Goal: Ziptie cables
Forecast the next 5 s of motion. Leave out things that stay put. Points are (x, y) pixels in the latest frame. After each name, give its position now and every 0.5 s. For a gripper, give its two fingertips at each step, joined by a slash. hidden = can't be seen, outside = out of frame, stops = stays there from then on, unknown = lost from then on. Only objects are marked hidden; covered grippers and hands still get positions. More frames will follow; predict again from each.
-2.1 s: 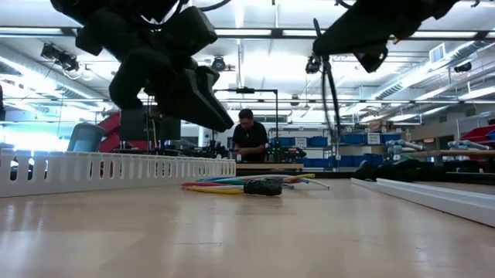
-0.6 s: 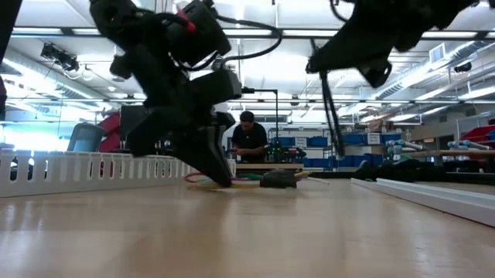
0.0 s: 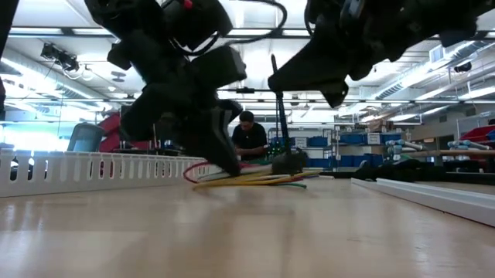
multicolored cable bundle: (249, 173) (258, 160) (261, 180) (263, 182) (264, 183) (263, 176) (263, 174) (262, 174) (262, 174) (262, 174) (262, 179)
black zip tie: (282, 116) (278, 122) (275, 130) (276, 133) (276, 137) (270, 131) (268, 130) (268, 131) (268, 131) (268, 131) (270, 136)
robot's left gripper: (240, 169)/(239, 170) (271, 138)/(269, 139) (262, 149)/(257, 149) (250, 99)/(246, 98) (204, 52)/(201, 43) (233, 68)/(235, 58) (254, 90)/(263, 85) (249, 87)/(259, 79) (245, 97)/(256, 89) (248, 102)/(259, 92) (262, 110)/(274, 101)
robot's right gripper: (270, 84)/(270, 84) (265, 80)/(265, 80) (266, 82)/(266, 82) (271, 91)/(271, 91) (269, 92)/(269, 92) (257, 90)/(257, 90) (258, 97)/(258, 97) (256, 98)/(256, 98) (254, 94)/(254, 94) (254, 94)/(254, 94) (255, 99)/(255, 99)

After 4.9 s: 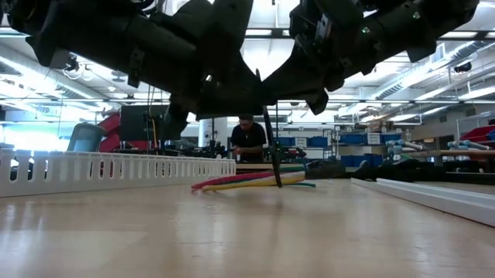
multicolored cable bundle: (262, 178) (261, 179) (259, 180) (256, 182) (256, 183) (256, 185) (256, 185) (257, 185) (272, 179) (303, 172) (327, 178)
black zip tie: (270, 135) (271, 141) (271, 145) (272, 150) (272, 153) stops
robot's left gripper: (262, 110)/(274, 100) (265, 108)/(269, 106) (267, 109)/(268, 108) (264, 119)/(266, 118) (264, 149)/(266, 148) (260, 152)/(263, 151) (261, 153)/(263, 152) (260, 155)/(262, 154) (256, 160)/(258, 160) stops
robot's right gripper: (255, 95)/(255, 95) (253, 93)/(253, 93) (254, 93)/(254, 93) (263, 56)/(263, 56) (279, 16)/(279, 17) (317, 96)/(317, 96) (309, 157)/(308, 157) (319, 186)/(316, 184) (335, 178)/(335, 178) (442, 146)/(441, 146) outside/(488, 163)

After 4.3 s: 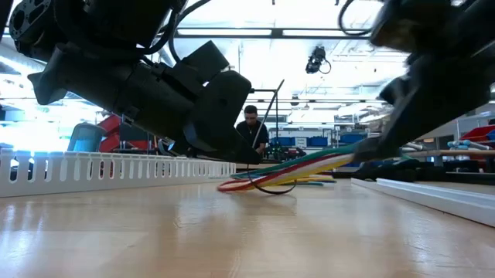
multicolored cable bundle: (294, 170) (318, 176) (341, 181) (361, 185) (364, 182) (363, 182) (361, 180) (355, 175) (349, 172) (356, 181) (362, 188)
black zip tie: (271, 154) (271, 154) (271, 153) (271, 151) (274, 144) (274, 141) (273, 133) (274, 117) (284, 93) (281, 117) (280, 129)
robot's left gripper: (255, 159)/(257, 159) (255, 158)/(257, 158) (255, 158)/(257, 158) (262, 148)/(264, 148) (268, 137)/(270, 137) (269, 136)/(271, 136) (268, 137)/(271, 137) (262, 149)/(265, 149) (262, 147)/(266, 147) (261, 152)/(265, 152) (267, 157)/(277, 155)
robot's right gripper: (389, 147)/(389, 147) (493, 162)/(491, 162) outside/(482, 163) (330, 89)/(333, 96) (272, 105)/(276, 113) (264, 110)/(264, 110) (261, 100)/(261, 100) (275, 58)/(275, 58) (306, 17)/(306, 17) (298, 52)/(299, 53) (300, 73)/(304, 80)

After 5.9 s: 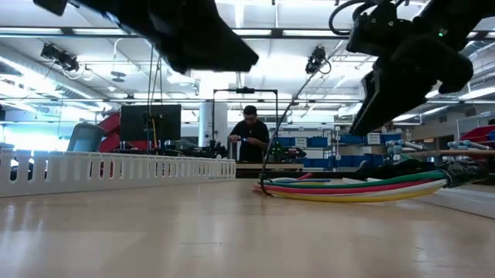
multicolored cable bundle: (362, 188) (362, 188) (362, 188) (344, 188) (261, 174) (208, 162) (210, 179) (199, 177) (197, 172) (199, 168) (201, 163)
black zip tie: (286, 113) (284, 110) (297, 137) (278, 139) (219, 128) (187, 120) (193, 136) (189, 132) (192, 132) (197, 134) (203, 137)
robot's left gripper: (250, 69)/(257, 62) (286, 122)/(290, 125) (362, 162)/(369, 170) (384, 204)/(387, 211) (213, 175)/(209, 176) (162, 150)/(159, 150) (179, 199)/(177, 200) (178, 187)/(176, 188) (167, 190)/(165, 191) (167, 187)/(165, 188) (167, 153)/(166, 154)
robot's right gripper: (355, 133)/(350, 132) (330, 141)/(324, 139) (339, 149)/(332, 147) (345, 151)/(337, 150) (316, 124)/(308, 124) (257, 149)/(257, 145) (236, 130)/(236, 131) (227, 146)/(227, 147) (229, 185)/(228, 181) (246, 195)/(245, 195) (247, 173)/(247, 173)

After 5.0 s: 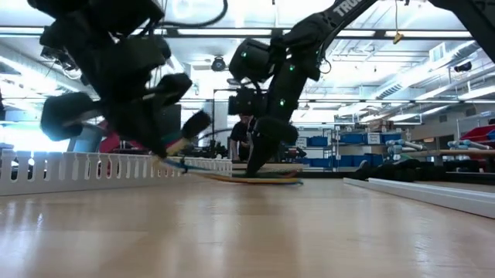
multicolored cable bundle: (201, 163) (199, 137) (191, 145) (192, 151) (190, 160) stops
black zip tie: (203, 137) (203, 103) (193, 118) (192, 120) (189, 119) (189, 118) (189, 121) (190, 122) (188, 125) stops
robot's left gripper: (167, 153)/(166, 154) (177, 116)/(176, 117) (149, 148)/(147, 149) (161, 148)/(154, 151) (163, 147)/(149, 153) (171, 112)/(159, 114) (147, 61)/(143, 55) (110, 133)/(109, 132) (95, 146)/(94, 147) (85, 157)/(88, 159) (70, 179)/(71, 185)
robot's right gripper: (247, 173)/(247, 173) (239, 131)/(239, 131) (224, 129)/(224, 129) (225, 140)/(225, 140) (223, 139)/(223, 139) (221, 137)/(222, 137) (240, 150)/(242, 147) (299, 150)/(300, 148) (322, 154)/(323, 154) (256, 137)/(260, 144) (205, 167)/(212, 169)

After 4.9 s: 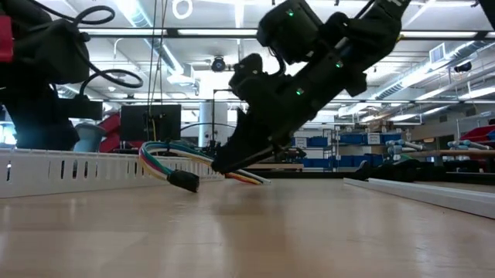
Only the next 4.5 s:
multicolored cable bundle: (190, 161) (189, 163) (189, 165) (189, 166) (174, 152) (168, 144) (169, 148) (164, 148) stops
black zip tie: (187, 126) (186, 126) (185, 125) (187, 124) (176, 121) (164, 115) (160, 117) stops
white slotted cable duct: (106, 171) (102, 172) (98, 172) (95, 172) (97, 173) (114, 172) (128, 173) (118, 174) (120, 174) (124, 174)
robot's left gripper: (66, 180)/(68, 186) (88, 171)/(88, 176) (92, 175)/(92, 181) (102, 179)/(101, 185) (112, 173)/(111, 178) (123, 163)/(125, 167) (129, 158)/(132, 160) (130, 157)/(133, 159) stops
robot's right gripper: (213, 167)/(219, 170) (183, 192)/(191, 192) (159, 177)/(167, 179) (168, 177)/(174, 179) (138, 132)/(140, 133) (124, 97)/(125, 100) (126, 118)/(132, 126) (109, 104)/(122, 124) (111, 108)/(123, 125) (116, 97)/(123, 112)

